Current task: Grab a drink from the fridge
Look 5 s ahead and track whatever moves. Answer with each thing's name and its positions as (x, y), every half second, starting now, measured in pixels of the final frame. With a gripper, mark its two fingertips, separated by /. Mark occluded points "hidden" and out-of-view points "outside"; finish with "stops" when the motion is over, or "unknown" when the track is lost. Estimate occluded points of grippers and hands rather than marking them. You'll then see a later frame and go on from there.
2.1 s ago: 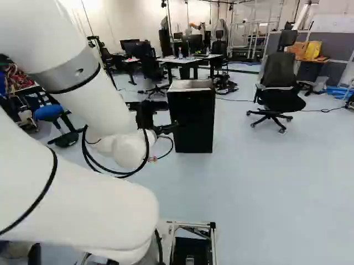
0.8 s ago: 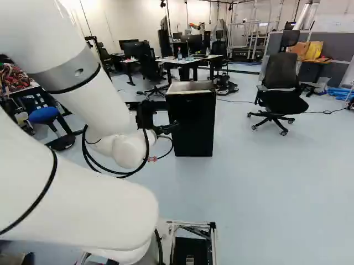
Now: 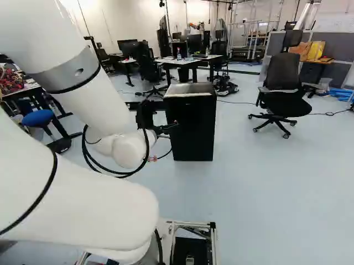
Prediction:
black mini fridge door: (191, 130) (191, 132) (192, 134) (193, 137) (194, 140) (196, 142) (198, 145) stops
black gripper with orange fingertips: (149, 119)/(176, 122) (149, 119)/(176, 122) (149, 119)/(176, 122) (149, 119)/(176, 122) (149, 119)/(176, 122) (149, 119)/(176, 122) (149, 119)/(176, 122) (149, 119)/(176, 122) (147, 118)/(174, 121) (143, 115)/(169, 118) (141, 113)/(166, 116)

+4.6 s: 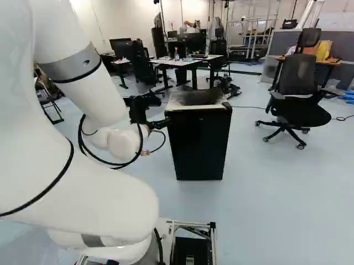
black gripper with orange fingertips: (142, 114)/(168, 118) (140, 112)/(165, 116) (138, 110)/(163, 114) (137, 109)/(160, 113) (139, 110)/(161, 115) (142, 112)/(162, 118) (147, 115)/(165, 121) (151, 115)/(168, 122) (153, 115)/(169, 122) (155, 113)/(168, 122) (157, 111)/(170, 120)

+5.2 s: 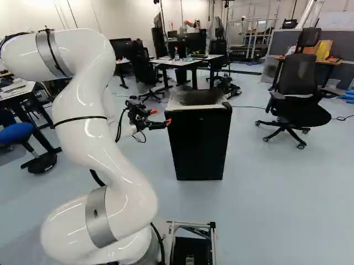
black gripper with orange fingertips: (158, 111)/(171, 119) (160, 110)/(174, 119) (163, 111)/(176, 120) (165, 112)/(177, 120) (166, 112)/(177, 121) (167, 112)/(178, 121) (168, 112)/(180, 123) (169, 114)/(180, 126) (169, 117)/(180, 129) (170, 119)/(181, 132) (170, 122)/(182, 136)

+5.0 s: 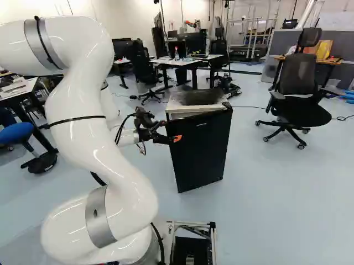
black mini fridge door: (200, 151) (200, 152) (201, 153) (202, 155) (203, 156) (205, 157) (207, 159) (209, 161) (212, 162) (214, 163) (217, 164)
black gripper with orange fingertips: (170, 122)/(182, 136) (171, 125)/(183, 140) (172, 128)/(183, 143) (173, 130)/(184, 145) (177, 132)/(186, 147) (180, 135)/(188, 151) (185, 138)/(192, 157) (191, 142)/(196, 162) (198, 144)/(199, 168) (204, 145)/(203, 170) (210, 146)/(208, 171)

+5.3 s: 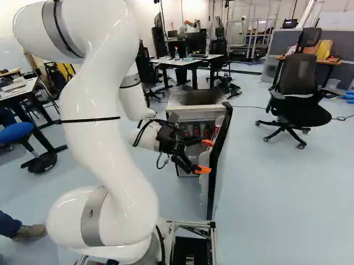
black mini fridge door: (218, 165) (221, 165) (224, 166) (228, 166) (232, 166) (237, 167) (241, 167) (245, 166) stops
black gripper with orange fingertips: (214, 145)/(211, 170) (220, 144)/(217, 169) (226, 144)/(222, 169) (233, 144)/(227, 169) (239, 143)/(233, 169) (246, 142)/(239, 168) (252, 142)/(245, 167) (257, 142)/(249, 167) (252, 138)/(250, 163) (239, 132)/(245, 155) (225, 127)/(237, 146)

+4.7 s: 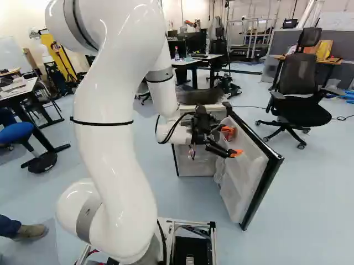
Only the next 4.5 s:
black gripper with orange fingertips: (233, 130)/(243, 151) (219, 125)/(233, 142) (204, 121)/(223, 134) (192, 122)/(214, 129) (185, 124)/(208, 130) (181, 128)/(205, 132) (180, 131)/(202, 133) (180, 133)/(201, 134) (181, 134)/(201, 135) (182, 135)/(201, 136)

